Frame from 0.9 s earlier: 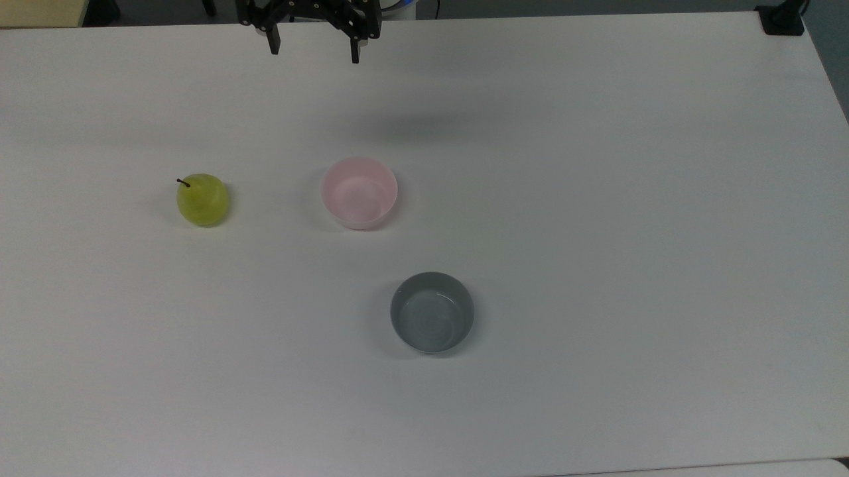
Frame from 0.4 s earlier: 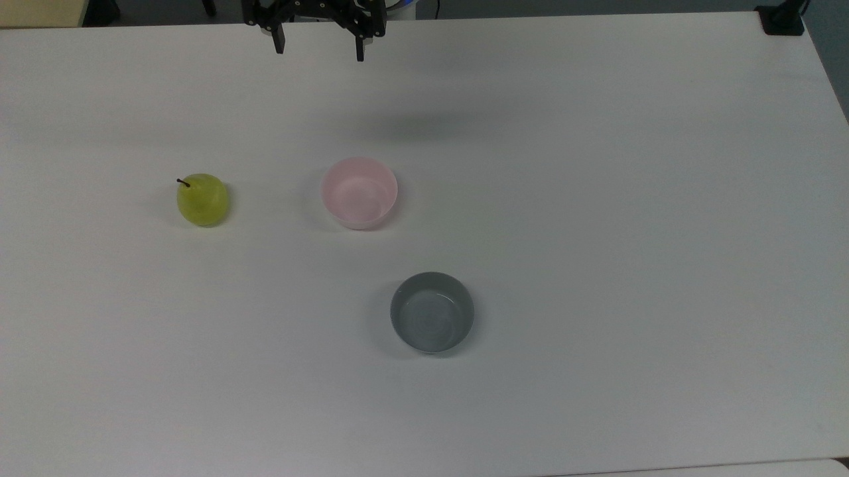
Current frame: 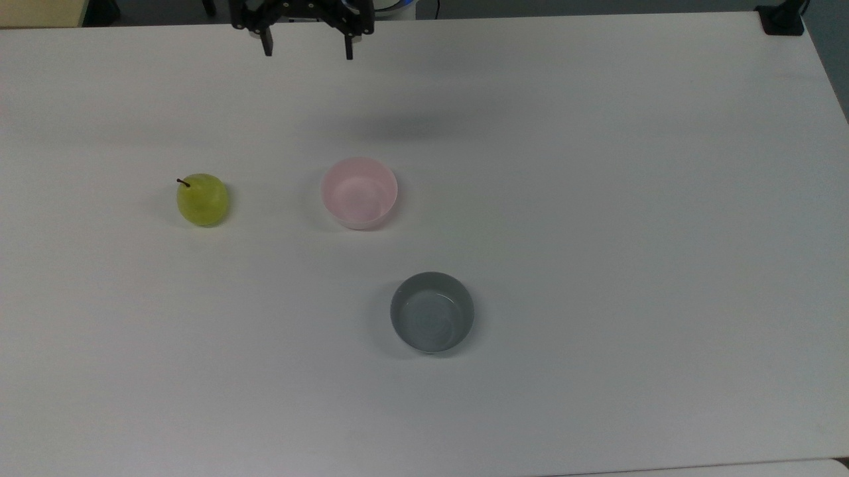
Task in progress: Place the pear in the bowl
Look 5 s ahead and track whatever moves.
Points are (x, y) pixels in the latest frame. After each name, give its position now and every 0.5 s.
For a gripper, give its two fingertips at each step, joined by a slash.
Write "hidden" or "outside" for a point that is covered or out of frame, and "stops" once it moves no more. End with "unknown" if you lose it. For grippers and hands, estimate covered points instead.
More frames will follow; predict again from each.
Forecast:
green pear: (203, 200) (203, 200) (203, 200) (203, 200) (202, 201) (201, 202) (183, 176) (179, 148) (244, 149) (317, 158) (355, 167)
gripper: (273, 50)/(347, 54) (210, 77)/(281, 79) (166, 134)/(232, 138) (162, 176)/(223, 179) (170, 198)/(228, 200) (177, 202)/(225, 204) (162, 182)/(212, 185) (140, 136)/(197, 141) (219, 147)/(274, 153) (300, 150)/(354, 156) (333, 170)/(382, 172)

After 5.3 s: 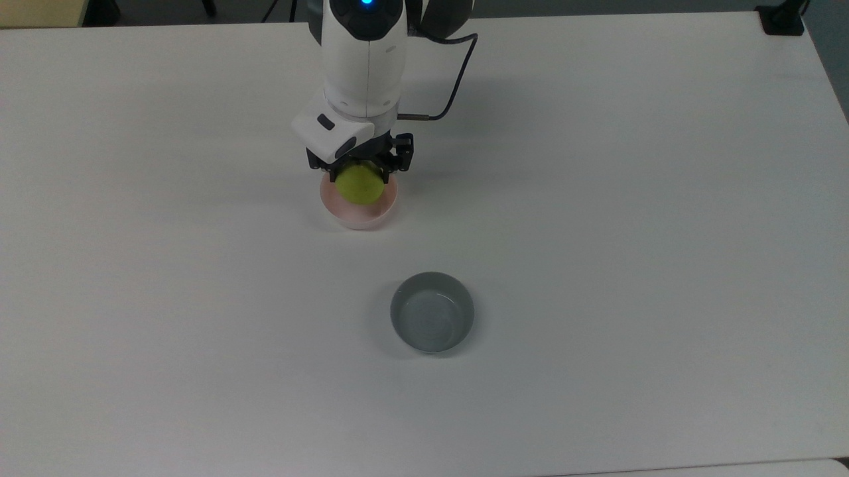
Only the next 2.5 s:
gripper: (336, 179)/(383, 181) (337, 185)/(384, 186) (331, 184)/(388, 186) (328, 184)/(387, 186) (309, 135)/(376, 141) (286, 66)/(358, 75)

